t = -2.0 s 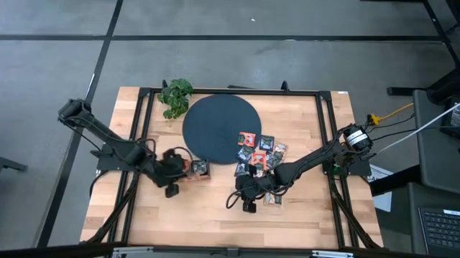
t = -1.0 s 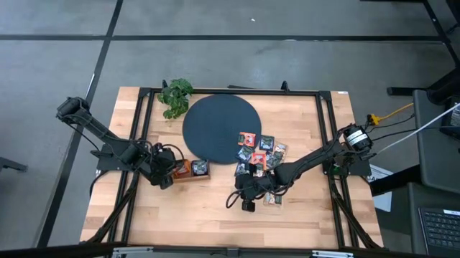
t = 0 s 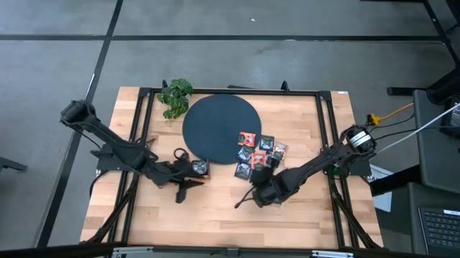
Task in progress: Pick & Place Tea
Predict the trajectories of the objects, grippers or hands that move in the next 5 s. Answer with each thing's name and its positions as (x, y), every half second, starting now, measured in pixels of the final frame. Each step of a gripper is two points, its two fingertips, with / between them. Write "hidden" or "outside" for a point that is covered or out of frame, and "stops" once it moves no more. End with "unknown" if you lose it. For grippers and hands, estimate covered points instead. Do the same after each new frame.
dark blue tea packet: (243, 171) (243, 171) (243, 171) hidden (241, 186) hidden hidden hidden (227, 193) stops
robot's left gripper: (204, 178)/(204, 183) (234, 182)/(234, 185) (244, 177)/(244, 178) (242, 169)/(242, 169) (239, 183)/(239, 183) (230, 198)/(230, 198) (228, 197)/(228, 197) (225, 196)/(225, 196) stops
robot's right gripper: (254, 179)/(257, 173) (259, 179)/(262, 173) (273, 178)/(277, 172) (273, 177)/(277, 172) (271, 178)/(275, 173) (260, 197)/(263, 191) (252, 203)/(254, 197) (246, 202)/(247, 196) (239, 200)/(241, 191) (233, 193)/(236, 186) (230, 198)/(233, 192)

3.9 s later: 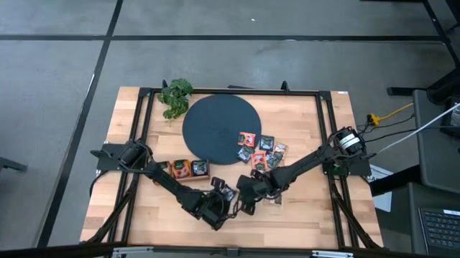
robot's right gripper: (240, 199)/(243, 191) (233, 192)/(237, 185) (230, 197)/(232, 190) (231, 199)/(233, 193) (231, 199)/(233, 192) (231, 198)/(233, 191) (230, 198)/(233, 191) (225, 200)/(227, 193) (226, 196)/(226, 195) (227, 196)/(227, 196) (231, 191)/(232, 190)

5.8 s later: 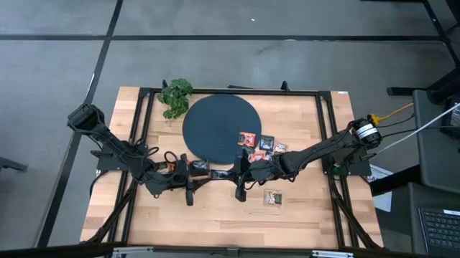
dark blue tea packet: (221, 175) (221, 174) (219, 174) (213, 172) (204, 169) (200, 169) stops
robot's left gripper: (210, 171)/(212, 178) (216, 168)/(217, 174) (217, 171)/(217, 171) (213, 171)/(213, 171) (202, 167)/(202, 167) (199, 167)/(199, 167) (202, 166)/(202, 166) (203, 164)/(202, 164) (203, 162)/(202, 166) (216, 163)/(215, 167) (233, 160)/(232, 166)
robot's right gripper: (220, 177)/(220, 176) (218, 176)/(218, 175) (218, 176)/(218, 174) (236, 175)/(238, 165) (262, 160)/(266, 151) (263, 159)/(268, 150) (263, 157)/(267, 148) (261, 158)/(266, 148) (262, 161)/(266, 152) (271, 184)/(274, 175) (291, 180)/(294, 170)

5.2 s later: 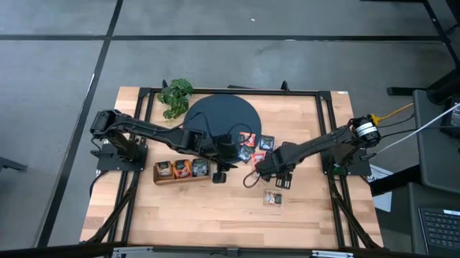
beige and green tea packet: (272, 198) (272, 198) (272, 198) (269, 198) (258, 197) (247, 193) stops
robot's left gripper: (238, 162)/(237, 167) (242, 172)/(241, 176) (241, 177)/(240, 181) (240, 181)/(240, 185) (237, 192)/(236, 196) (237, 190)/(237, 194) (240, 191)/(240, 195) (240, 190)/(240, 190) (239, 192)/(239, 192) (239, 192)/(239, 192) (243, 191)/(243, 191)
robot's right gripper: (286, 173)/(288, 163) (273, 190)/(277, 180) (275, 196)/(277, 192) (271, 199)/(272, 198) (259, 195)/(259, 195) (247, 190)/(248, 190) (246, 192)/(246, 192) (258, 195)/(259, 195) (259, 197)/(261, 192) (257, 198)/(261, 193) (255, 196)/(258, 192)

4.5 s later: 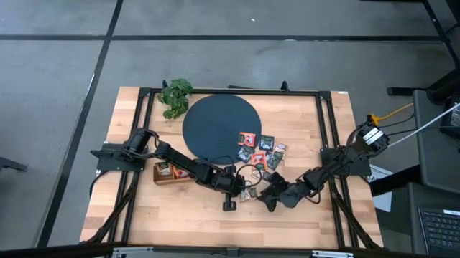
beige and green tea packet: (248, 193) (249, 193) (249, 193) (250, 193) (248, 194) (244, 193) (239, 184) (236, 184) (234, 186) (231, 185) (228, 181)
robot's left gripper: (239, 192)/(239, 192) (243, 191)/(243, 191) (244, 189)/(244, 189) (244, 188)/(244, 190) (241, 176)/(242, 182) (242, 177)/(242, 183) (239, 181)/(239, 186) (239, 179)/(239, 183) (236, 180)/(236, 183) (236, 183)/(236, 183) (231, 176)/(231, 176)
robot's right gripper: (257, 198)/(261, 193) (255, 196)/(258, 192) (256, 193)/(256, 193) (257, 193)/(257, 193) (255, 193)/(255, 193) (252, 192)/(252, 192) (245, 186)/(245, 186) (240, 185)/(240, 185) (239, 188)/(239, 188) (239, 186)/(239, 185) (239, 189)/(240, 181)

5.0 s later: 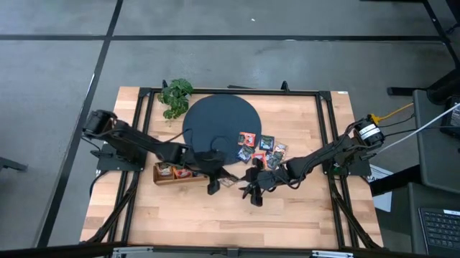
beige and green tea packet: (228, 181) (226, 171) (227, 171) (227, 170) (228, 176) (233, 182) (235, 185) (235, 187) (234, 189) (221, 191) (211, 191)
robot's left gripper: (231, 176)/(231, 176) (224, 166)/(224, 166) (222, 166)/(222, 166) (222, 166)/(222, 166) (223, 170)/(223, 171) (224, 176)/(223, 180) (233, 177)/(233, 184) (233, 188)/(233, 191) (232, 190)/(232, 190) (222, 190)/(222, 190) (199, 185)/(199, 185)
robot's right gripper: (239, 189)/(240, 181) (231, 187)/(232, 175) (225, 180)/(226, 170) (224, 176)/(225, 171) (225, 176)/(225, 175) (236, 189)/(236, 188) (237, 190)/(237, 189) (237, 191)/(237, 190) (237, 193)/(237, 187) (240, 191)/(242, 181) (241, 191)/(243, 180)

